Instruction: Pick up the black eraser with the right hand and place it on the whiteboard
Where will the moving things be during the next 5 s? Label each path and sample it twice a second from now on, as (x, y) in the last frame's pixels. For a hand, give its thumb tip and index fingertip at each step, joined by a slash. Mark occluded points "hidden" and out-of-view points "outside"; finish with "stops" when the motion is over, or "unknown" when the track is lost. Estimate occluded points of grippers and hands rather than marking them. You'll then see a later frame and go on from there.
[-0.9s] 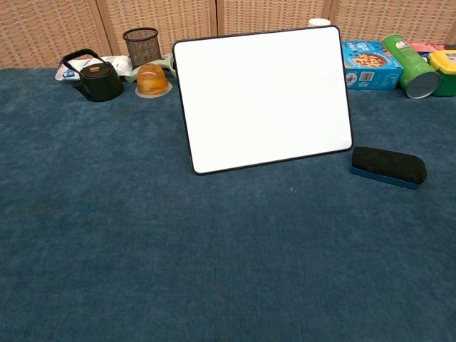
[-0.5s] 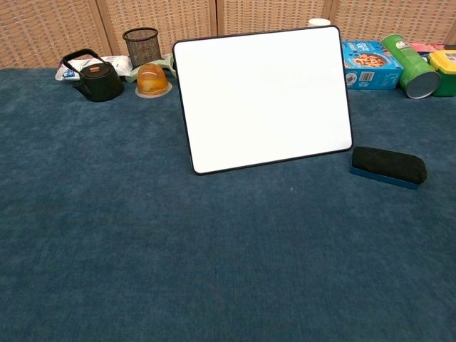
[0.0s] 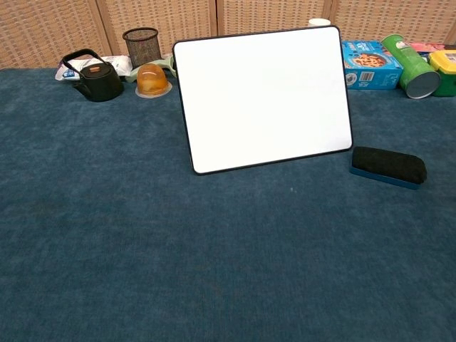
black eraser with blue base: (388, 167) (388, 167) (388, 167) (389, 166) (382, 150) (335, 105) (302, 81) (286, 80) (276, 95) (276, 106) (286, 114)
silver five-fingered robot hand: outside (383, 175)/(370, 127) (385, 179)/(373, 136) (385, 181)/(377, 146) (377, 165)/(373, 132) (330, 124)/(328, 86) (298, 101)/(297, 62) (282, 100)/(281, 62) (272, 114)/(266, 62) (270, 122)/(261, 55) (271, 127)/(261, 53)

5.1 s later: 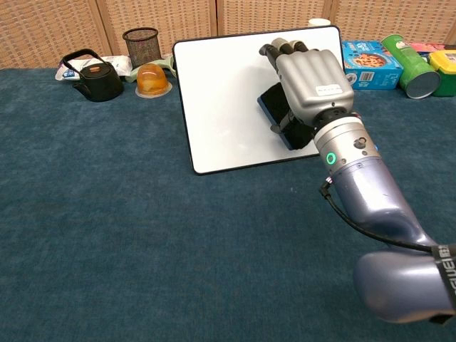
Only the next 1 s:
black eraser with blue base: (288, 116) (292, 134) (292, 134)
silver five-fingered robot hand: (271, 128)/(261, 53) (269, 128)/(259, 46) (279, 103)/(274, 9)

